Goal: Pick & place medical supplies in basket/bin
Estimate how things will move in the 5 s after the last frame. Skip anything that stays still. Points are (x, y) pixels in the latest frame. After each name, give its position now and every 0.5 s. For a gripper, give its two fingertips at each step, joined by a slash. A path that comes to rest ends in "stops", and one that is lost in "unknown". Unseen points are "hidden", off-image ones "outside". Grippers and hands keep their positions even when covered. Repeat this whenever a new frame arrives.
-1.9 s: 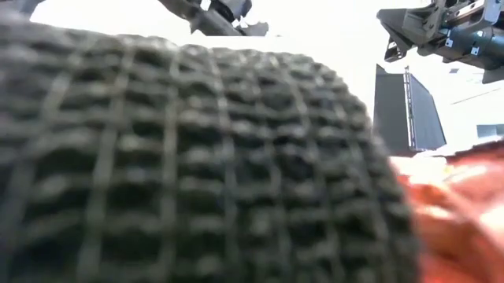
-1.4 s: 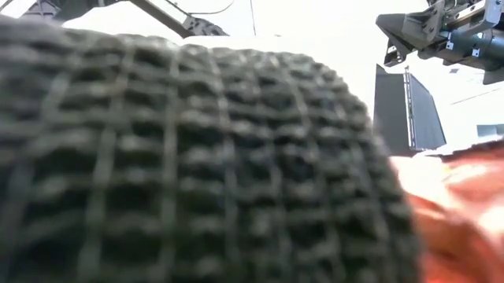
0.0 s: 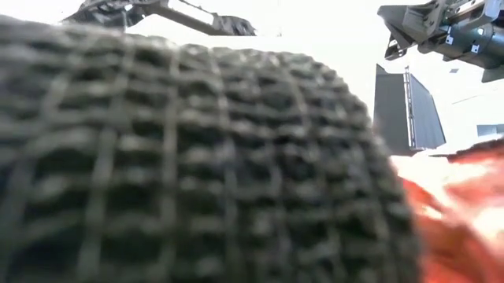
robot's left gripper: (271, 124)/(276, 124) (264, 147)/(269, 148) (260, 138)/(265, 141) (248, 28)/(249, 25) outside (166, 36)/(166, 36) (159, 56)/(159, 55) (160, 53)/(159, 53) (160, 58)/(160, 56) (159, 67)/(158, 66) (158, 67)/(158, 65)
robot's right gripper: (379, 0)/(379, 0) (378, 0)/(378, 0) (379, 0)/(379, 0) (378, 3)/(378, 3) (377, 4)/(377, 4) (377, 6)/(377, 6) outside outside outside outside/(350, 9) (502, 67)/(352, 59)

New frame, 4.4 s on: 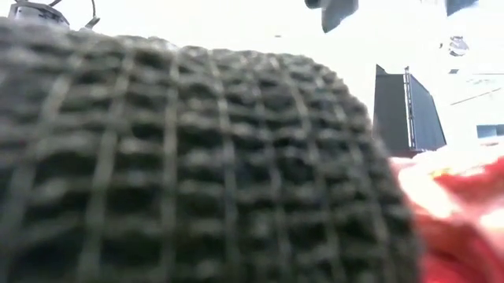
green bandage roll: hidden hidden hidden (469, 148) (418, 88) hidden hidden hidden (376, 3) (312, 1) hidden
robot's right gripper: outside/(327, 0) outside/(354, 34) (456, 153)/(334, 132) (459, 168)/(358, 151) (410, 91)/(376, 95) outside outside outside outside outside (273, 55)/(273, 57)

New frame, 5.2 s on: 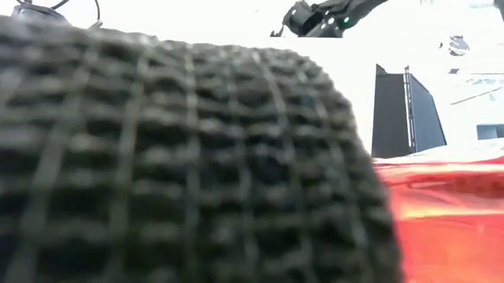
robot's left gripper: (157, 73)/(156, 71) (157, 75)/(157, 73) (157, 74)/(157, 73) (157, 75)/(157, 73) (157, 75)/(157, 74) (157, 75)/(157, 74) (157, 81)/(157, 80) (158, 76)/(158, 75) (159, 71)/(160, 69) (160, 64)/(159, 63) outside
robot's right gripper: (264, 81)/(265, 83) (261, 119)/(261, 119) (261, 145)/(261, 145) (264, 162)/(263, 161) (262, 150)/(262, 147) (277, 91)/(278, 91) outside outside outside (389, 20)/(389, 20) (379, 31)/(379, 31)

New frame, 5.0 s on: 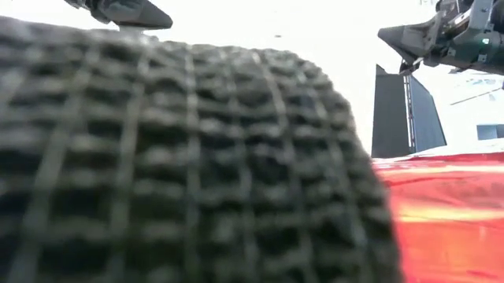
black bandage roll: (186, 164) (186, 164) (186, 164) (159, 182) (110, 197) (88, 198) stops
orange bottle with white cap: (429, 223) (429, 223) (429, 223) (410, 223) (323, 212) hidden hidden hidden (157, 22) (158, 53) (194, 15)
robot's left gripper: outside outside outside (402, 83)/outside (333, 141)/(349, 120) (322, 147)/(339, 125) outside outside outside (185, 28)/(186, 22) outside

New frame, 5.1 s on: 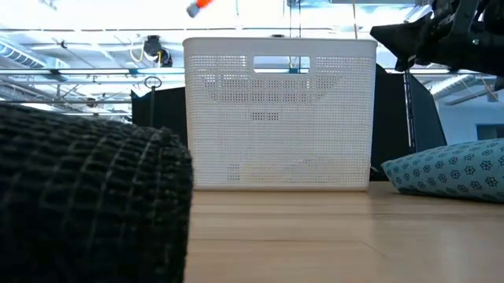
orange bottle with white cap: (202, 2) hidden (264, 124) (265, 135) (267, 148) (269, 161) (272, 171) stops
robot's left gripper: outside (277, 93)/(280, 91) (288, 110)/(291, 106) (286, 113)/(288, 110) (290, 105)/(291, 101) (282, 124)/(284, 123) (286, 155)/(286, 155) (287, 149)/(290, 146) (281, 79)/(280, 71) outside outside

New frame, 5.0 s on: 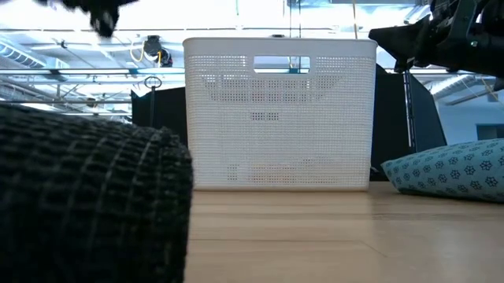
black bandage roll: (88, 200) (88, 200) (88, 200) (87, 200) (85, 200) (83, 200) hidden hidden (147, 16) (146, 39) hidden
robot's left gripper: outside (126, 50)/(126, 49) outside outside outside (66, 99)/outside (99, 32)/(79, 19) outside outside (166, 26)/(168, 24) (242, 8)/(244, 6)
robot's right gripper: (370, 33)/(370, 33) (369, 36)/(369, 36) (367, 46)/(367, 46) (367, 45)/(367, 46) (367, 45)/(367, 45) (367, 46)/(367, 46) (367, 44)/(367, 44) (367, 46)/(367, 46) (369, 36)/(369, 36) (370, 30)/(370, 30) (371, 28)/(371, 28)

